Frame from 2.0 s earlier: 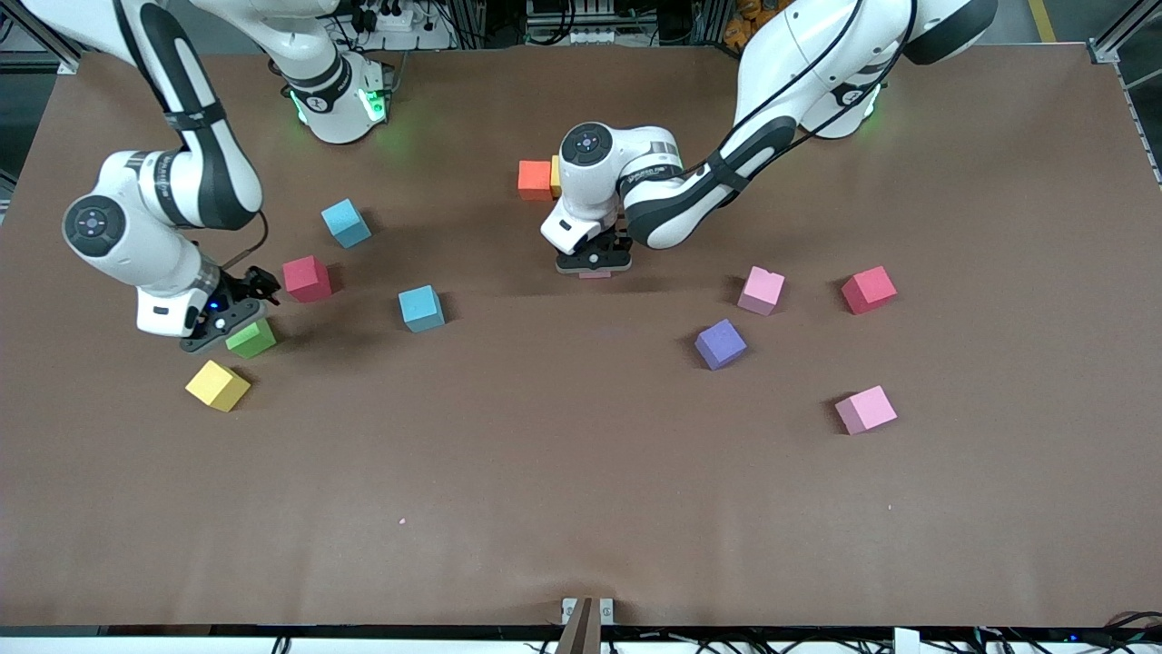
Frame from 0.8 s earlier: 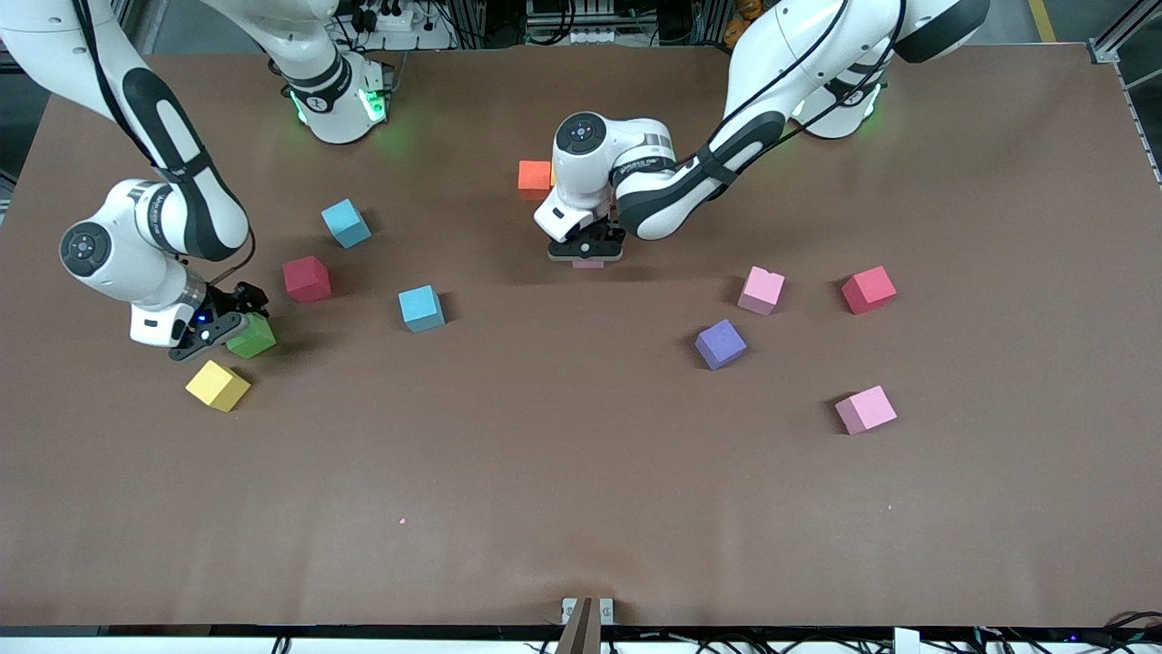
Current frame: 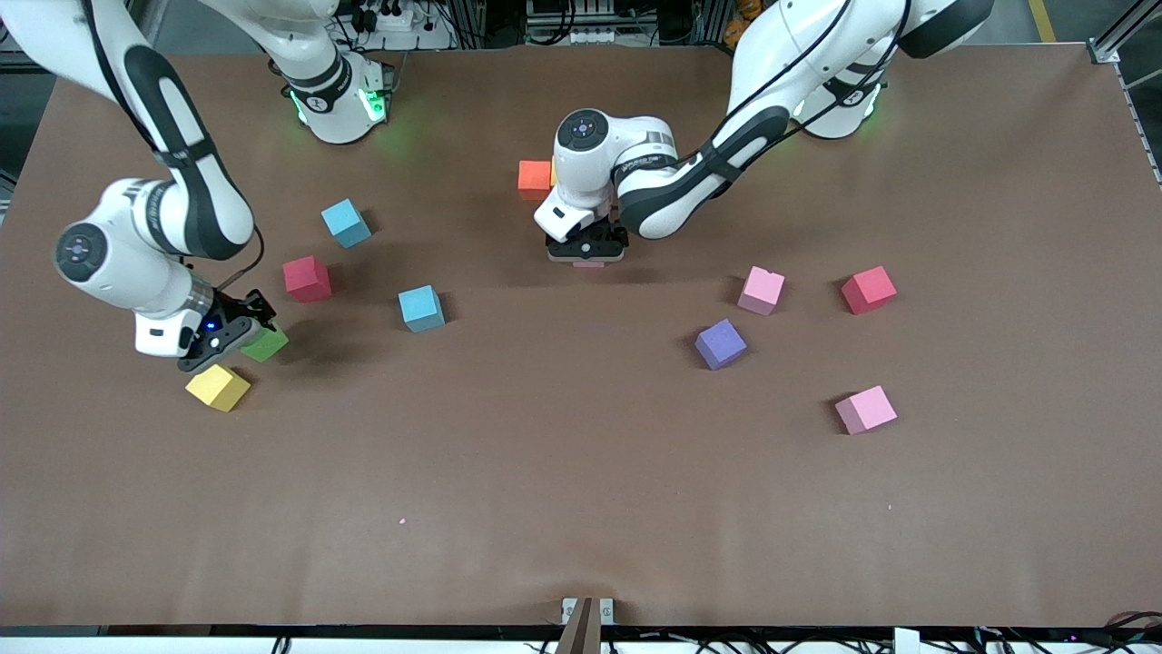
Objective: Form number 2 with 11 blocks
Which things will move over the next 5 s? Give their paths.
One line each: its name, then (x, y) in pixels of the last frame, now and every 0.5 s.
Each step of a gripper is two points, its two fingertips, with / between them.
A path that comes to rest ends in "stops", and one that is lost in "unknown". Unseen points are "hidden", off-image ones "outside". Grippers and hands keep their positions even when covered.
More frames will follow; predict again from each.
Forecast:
green block: (261, 340) (314, 328) (400, 310) (468, 276) (530, 242) (536, 250) (545, 244) (550, 245) stops
robot's left gripper: (564, 253)/(608, 253) (593, 296)/(641, 287) (686, 358)/(730, 336) (712, 363)/(752, 338) (705, 358)/(743, 333) (702, 355)/(739, 329) (708, 352)/(732, 333) (715, 363)/(735, 343) stops
robot's right gripper: (246, 346)/(270, 329) (292, 333)/(319, 318) (381, 313)/(408, 298) (457, 284)/(473, 260) (529, 253)/(536, 229) (536, 261)/(542, 238) (545, 252)/(549, 229) (550, 254)/(554, 232) (556, 255)/(560, 233) (559, 257)/(563, 233) (553, 271)/(561, 232)

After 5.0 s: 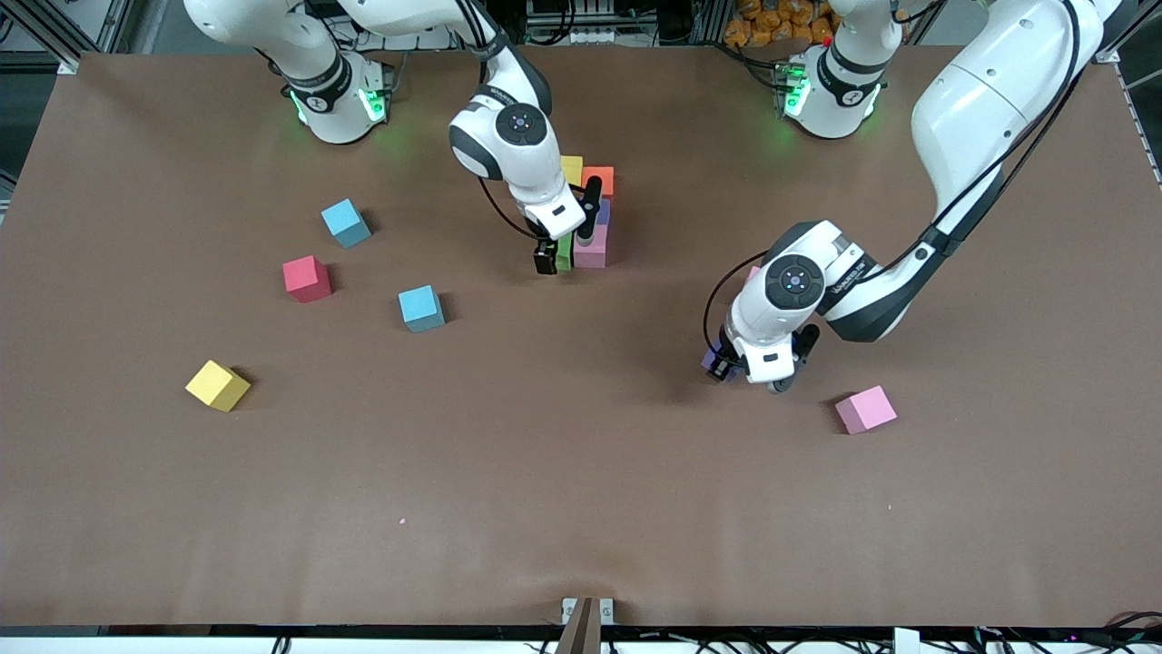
purple block: (726, 356) (688, 340) (627, 306) (559, 245) (535, 237) (523, 244) stops
robot's left gripper: (715, 370)/(729, 346) (678, 353)/(689, 327) (621, 321)/(628, 293) (553, 256)/(555, 229) (514, 244)/(516, 218) (516, 258)/(518, 233) (519, 259)/(520, 234) (518, 259)/(520, 232) (510, 260)/(513, 220) (522, 264)/(525, 220) (595, 300)/(601, 251)
robot's right gripper: (553, 271)/(561, 232) (545, 254)/(554, 213) (495, 257)/(511, 214) (349, 340)/(373, 294) (331, 352)/(349, 305) (348, 357)/(357, 312) (349, 356)/(358, 311) (316, 357)/(329, 312) (260, 359)/(270, 314) (185, 367)/(213, 323) (173, 398)/(205, 356)

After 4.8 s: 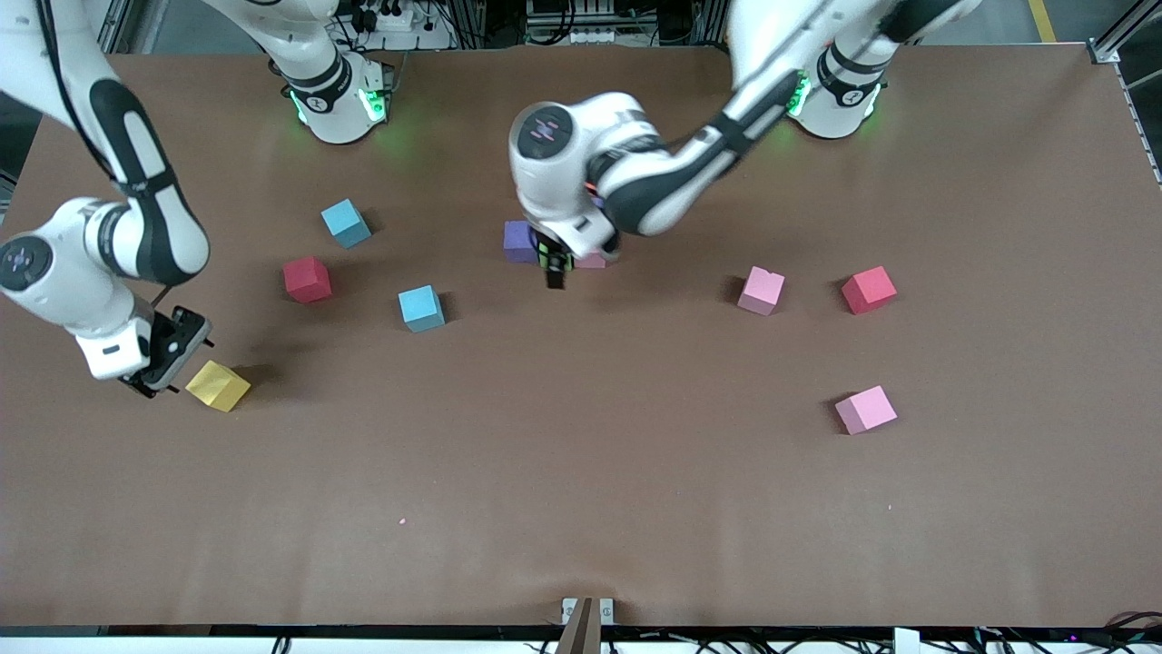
yellow block: (218, 385) (218, 385) (223, 384) (246, 390) (299, 373) (388, 337) (469, 302) (501, 287) (517, 277) stops
robot's left gripper: (559, 281)/(562, 234) (665, 341)/(678, 292) (775, 391)/(795, 343) (849, 411)/(881, 370) (862, 417)/(900, 385) (861, 418)/(899, 389) (861, 424)/(898, 394) (865, 428)/(902, 398) (892, 448)/(936, 421) (915, 442)/(959, 414) (942, 439)/(986, 410)
robot's right gripper: (174, 389)/(206, 347) (186, 403)/(218, 362) (203, 396)/(232, 357) (232, 403)/(250, 376) (280, 385)/(301, 361) (371, 344)/(398, 331) (458, 303)/(486, 300) (489, 287)/(516, 289) (504, 279)/(531, 280) stops

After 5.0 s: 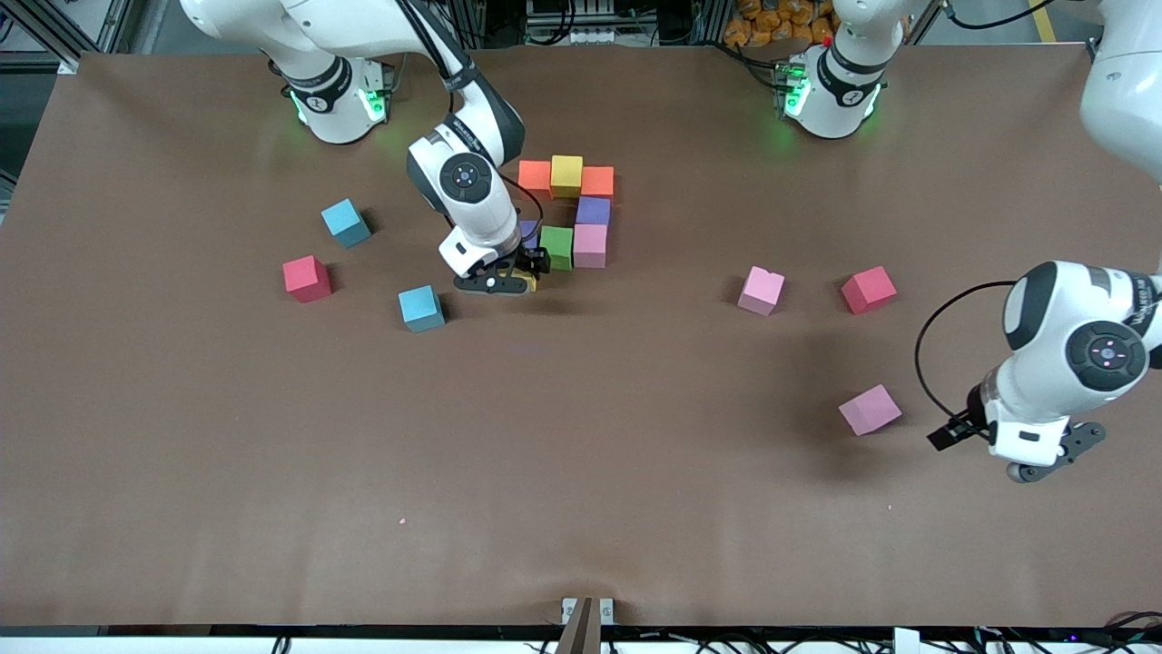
light blue block: (421, 309) (421, 309) (421, 309) (421, 309) (421, 309) (421, 309) (423, 314) (453, 314) (493, 312) (517, 308) (516, 302)
robot's left gripper: (942, 439)/(986, 410) (968, 426)/(1014, 397) (976, 421)/(1022, 391) (971, 420)/(1015, 390) (925, 429)/(967, 403) (887, 443)/(931, 419) (886, 446)/(925, 420) (870, 437)/(909, 412) (855, 429)/(895, 406) (852, 423)/(881, 407) (841, 429)/(863, 411)
robot's right gripper: (497, 274)/(536, 276) (480, 275)/(527, 279) (408, 314)/(458, 309) (387, 326)/(435, 313) (390, 322)/(436, 309) (397, 322)/(437, 310) (404, 327)/(433, 319) (441, 329)/(469, 323) (506, 320)/(533, 318) (501, 310)/(527, 309) (500, 303)/(527, 302)

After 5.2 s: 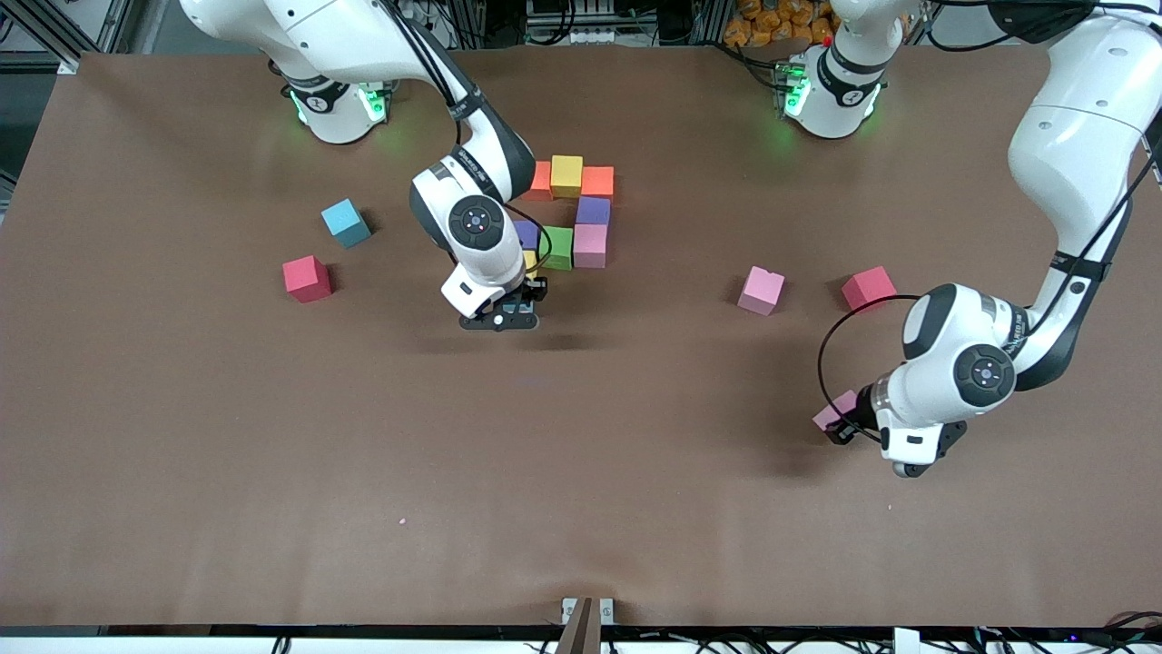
pink block: (842, 414) (791, 411) (722, 388) (665, 362) (622, 341) (584, 325) (562, 315) (553, 309) stops
robot's left gripper: (832, 431)/(852, 412) (786, 429)/(801, 404) (715, 406)/(723, 378) (664, 380)/(669, 351) (613, 341)/(613, 312) (578, 332)/(578, 305) (560, 332)/(560, 305) (549, 321)/(551, 295) (548, 319)/(550, 294) (543, 322)/(546, 283) (564, 325)/(570, 280)
robot's right gripper: (500, 303)/(527, 302) (500, 303)/(527, 303) (489, 301)/(535, 301) (476, 304)/(525, 305) (386, 315)/(440, 306) (280, 321)/(335, 304) (249, 312)/(301, 293) (259, 300)/(305, 280) (265, 296)/(310, 277) (257, 304)/(304, 284) (187, 326)/(244, 306)

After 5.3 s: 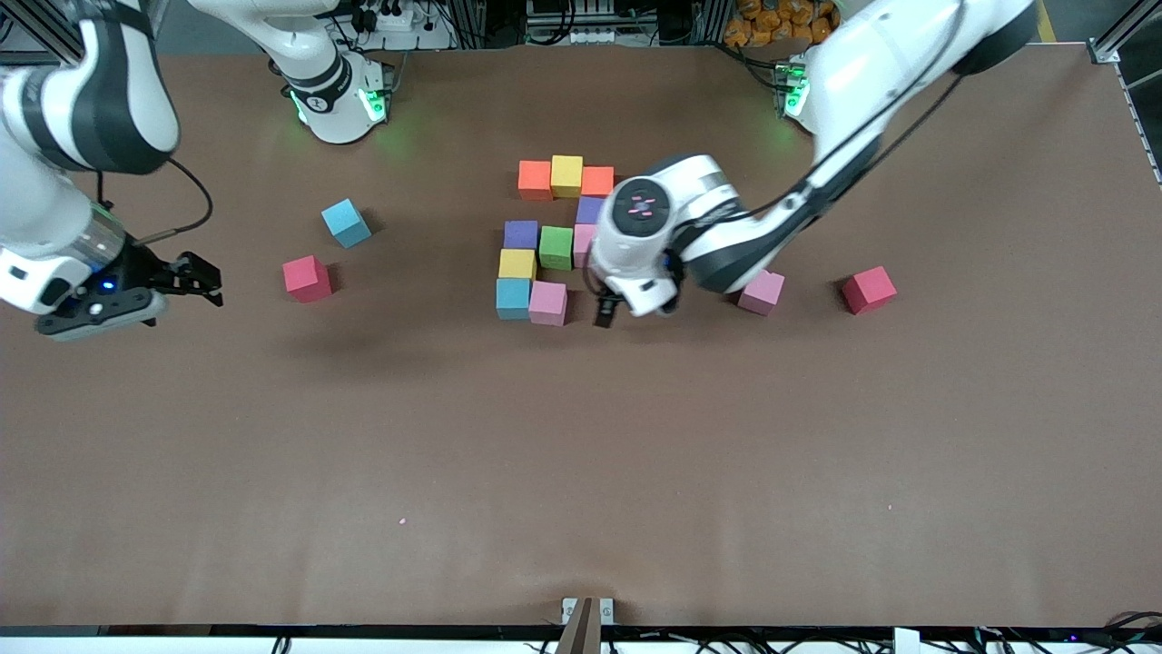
pink block: (761, 291) (761, 291) (761, 291) (761, 291) (761, 291) (761, 291) (739, 300) (679, 303) (623, 303) (591, 305) (583, 303)
robot's left gripper: (605, 314)/(615, 267) (693, 311)/(705, 265) (766, 309)/(775, 264) (763, 310)/(773, 268) (760, 311)/(771, 272) (754, 312)/(765, 275) (752, 321)/(757, 296) (675, 318)/(678, 290) (617, 326)/(615, 298) (592, 320)/(592, 293) (586, 319)/(586, 292)
robot's right gripper: (156, 320)/(218, 303) (118, 286)/(188, 272) (52, 250)/(133, 236) (48, 243)/(130, 228) (43, 240)/(119, 227) (39, 233)/(117, 220) (29, 214)/(112, 203) outside/(89, 193) stops

